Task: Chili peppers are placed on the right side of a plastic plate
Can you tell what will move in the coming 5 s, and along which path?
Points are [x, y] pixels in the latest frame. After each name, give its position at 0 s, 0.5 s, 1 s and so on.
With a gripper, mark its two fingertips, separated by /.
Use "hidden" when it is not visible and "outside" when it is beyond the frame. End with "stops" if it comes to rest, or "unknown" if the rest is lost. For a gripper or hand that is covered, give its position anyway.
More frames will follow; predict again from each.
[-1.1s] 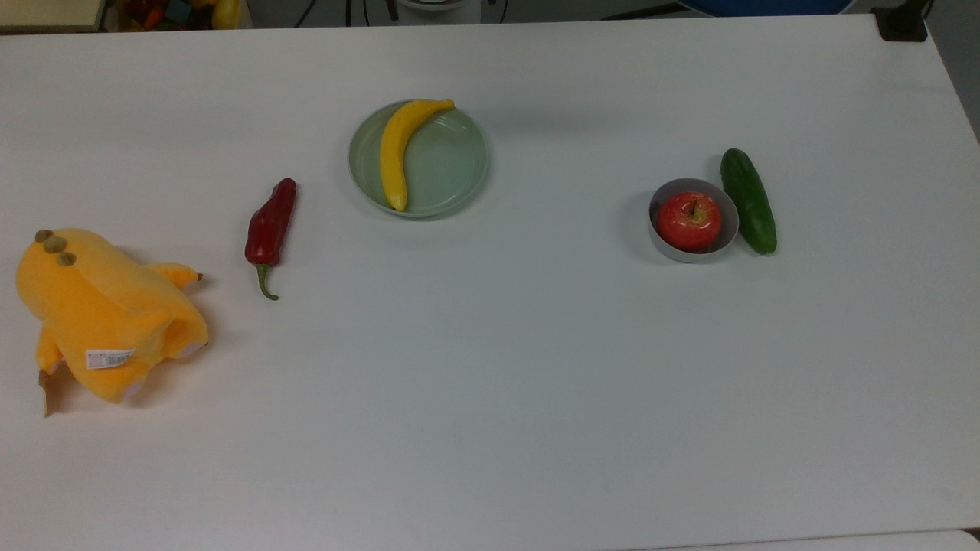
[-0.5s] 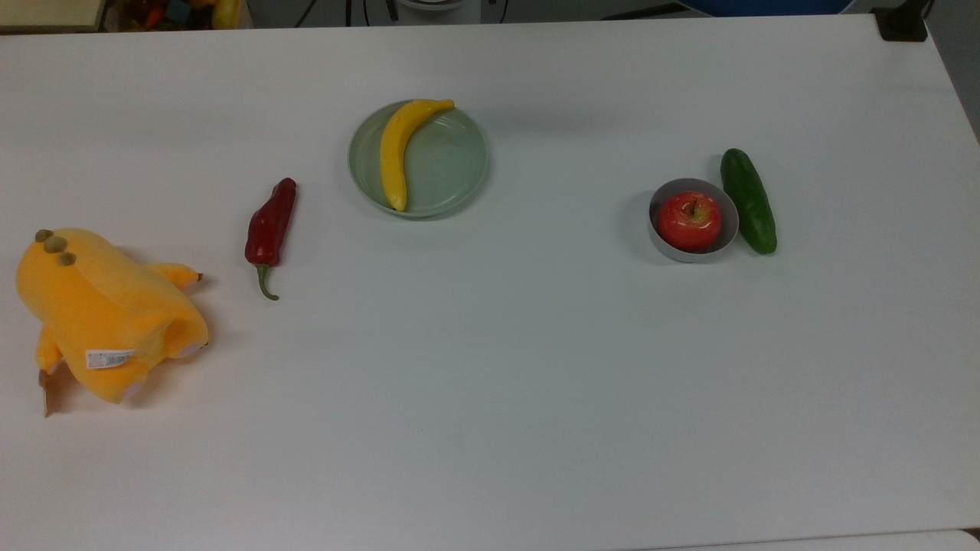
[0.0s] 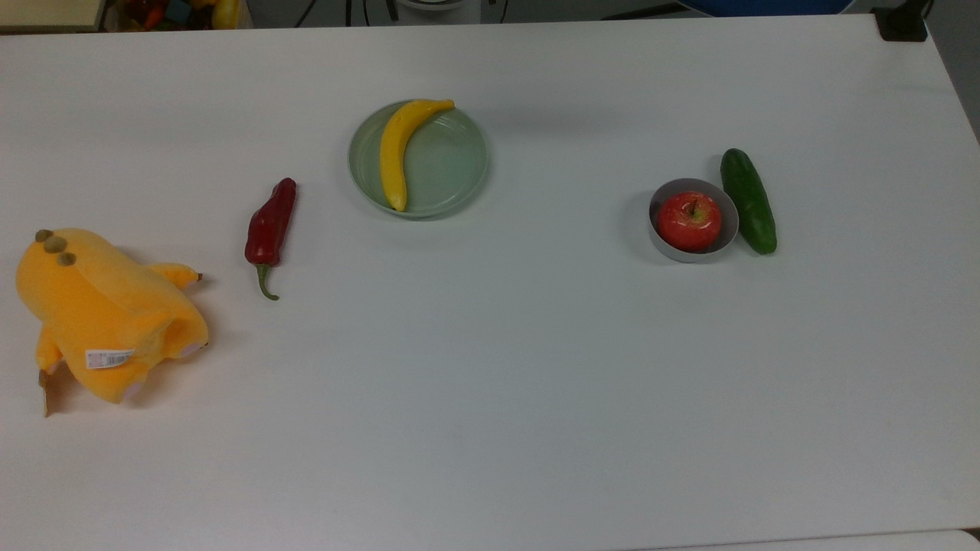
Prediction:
gripper: [388, 23]/[472, 13] [389, 30]/[471, 16] [390, 36]/[472, 22] [391, 38]/[471, 24] [366, 49]/[446, 35] [289, 102]/[369, 96] [224, 150]/[299, 152] [223, 197]/[291, 202] [218, 211]/[282, 217] [242, 223]/[268, 225] [245, 212]/[270, 214]

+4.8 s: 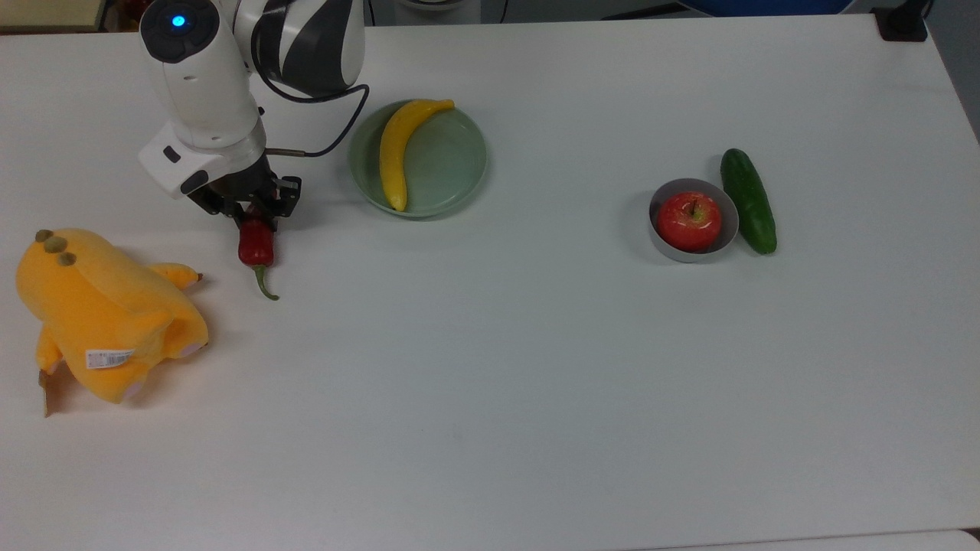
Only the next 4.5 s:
red chili pepper: [257, 231] [265, 196] [299, 152] [312, 138] stops
gripper: [242, 223]/[268, 225] [252, 189]/[278, 191] [288, 151]/[312, 152] [301, 137]/[325, 137] [288, 136]/[336, 135] [261, 127]/[323, 127] [240, 69]/[311, 69] outside/[367, 4] outside [392, 25]/[476, 25]

